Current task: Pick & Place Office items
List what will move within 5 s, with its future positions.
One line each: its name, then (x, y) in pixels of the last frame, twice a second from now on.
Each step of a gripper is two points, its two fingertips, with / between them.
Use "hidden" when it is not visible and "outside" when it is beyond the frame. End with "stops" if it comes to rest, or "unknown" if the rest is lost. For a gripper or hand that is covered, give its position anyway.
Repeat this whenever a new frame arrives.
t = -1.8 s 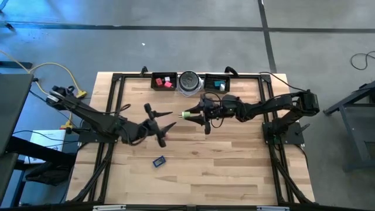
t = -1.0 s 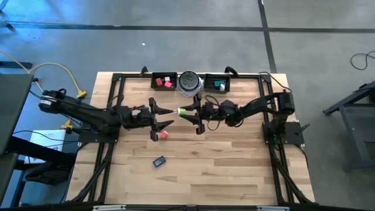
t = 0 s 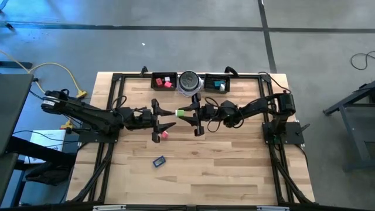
robot's left gripper: (176, 111)/(177, 120) (176, 110)/(177, 119) (176, 111)/(177, 120) (179, 111)/(180, 119) (179, 112)/(179, 121) (179, 113)/(179, 119) (180, 114)/(180, 119) (177, 114)/(177, 120) (168, 113)/(169, 118) (175, 115)/(175, 120) (181, 116)/(181, 121)
robot's right gripper: (180, 119)/(179, 114) (180, 118)/(179, 112) (180, 117)/(179, 111) (180, 117)/(179, 111) (180, 118)/(179, 112) (180, 118)/(179, 113) (180, 120)/(178, 112) (179, 121)/(177, 112) (186, 119)/(185, 111) (186, 122)/(185, 114) (187, 122)/(186, 114)

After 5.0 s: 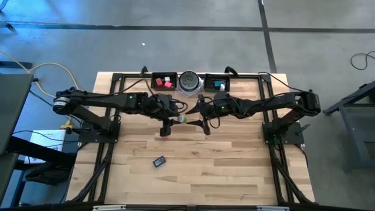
robot's left gripper: (180, 116)/(180, 121) (182, 116)/(182, 121) (184, 116)/(184, 121) (185, 115)/(185, 120) (185, 114)/(185, 120) (185, 108)/(185, 118) (171, 103)/(171, 113) (165, 106)/(165, 116) (170, 109)/(169, 119) (171, 108)/(171, 118) (179, 109)/(178, 118)
robot's right gripper: (187, 122)/(186, 114) (186, 122)/(185, 114) (186, 122)/(185, 114) (186, 122)/(186, 117) (185, 121)/(184, 117) (184, 120)/(184, 115) (184, 118)/(184, 113) (184, 116)/(184, 111) (180, 119)/(179, 114) stops

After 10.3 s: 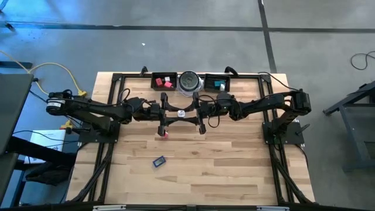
green and white plug adapter: (181, 114) (177, 114) (173, 114) (158, 104) (149, 100) (153, 93) (156, 86) (163, 81) (165, 79) (165, 82) (164, 84)
robot's left gripper: (184, 112)/(184, 118) (183, 112)/(183, 118) (175, 110)/(175, 116) (160, 100)/(161, 106) (150, 97)/(152, 102) (150, 91)/(153, 95) (157, 84)/(160, 87) (164, 80)/(167, 82) (167, 77)/(170, 79) stops
robot's right gripper: (180, 118)/(179, 113) (180, 118)/(179, 106) (187, 107)/(188, 95) (196, 104)/(197, 93) (199, 106)/(200, 96) (200, 110)/(202, 100) (202, 111)/(203, 101) stops

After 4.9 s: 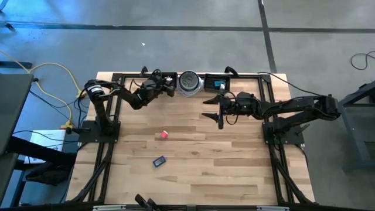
robot's left gripper: (169, 79)/(172, 80) (168, 78)/(173, 80) (169, 77)/(175, 80) (165, 79)/(170, 85) (158, 108)/(161, 115) (151, 125)/(154, 132) (152, 129)/(156, 136) (160, 129)/(163, 136) (163, 131)/(166, 137) (165, 132)/(168, 138) (166, 133)/(169, 139)
robot's right gripper: (202, 113)/(203, 103) (202, 114)/(202, 104) (202, 114)/(202, 104) (203, 114)/(204, 104) (204, 118)/(204, 108) (211, 121)/(211, 111) (211, 126)/(212, 116) stops

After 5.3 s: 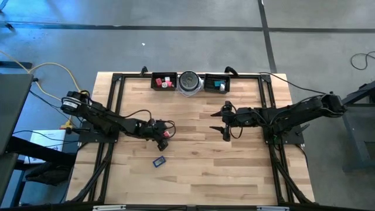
pink and white plug adapter: (166, 134) (171, 127) (175, 123) (178, 126) (184, 126) (190, 127) (191, 124) (193, 125) (195, 124) stops
robot's left gripper: (166, 133)/(168, 137) (173, 126)/(175, 130) (175, 119)/(176, 124) (180, 124)/(180, 130) (186, 123)/(186, 129) (193, 125)/(192, 131) (193, 122)/(193, 128) (195, 122)/(195, 128) stops
robot's right gripper: (210, 126)/(211, 116) (209, 126)/(210, 116) (205, 127)/(204, 116) (196, 128)/(194, 117) (197, 127)/(194, 116) (195, 128)/(193, 117) (196, 128)/(193, 117) (195, 128)/(193, 117) (195, 129)/(192, 118) (194, 127)/(192, 120) (193, 126)/(192, 120)

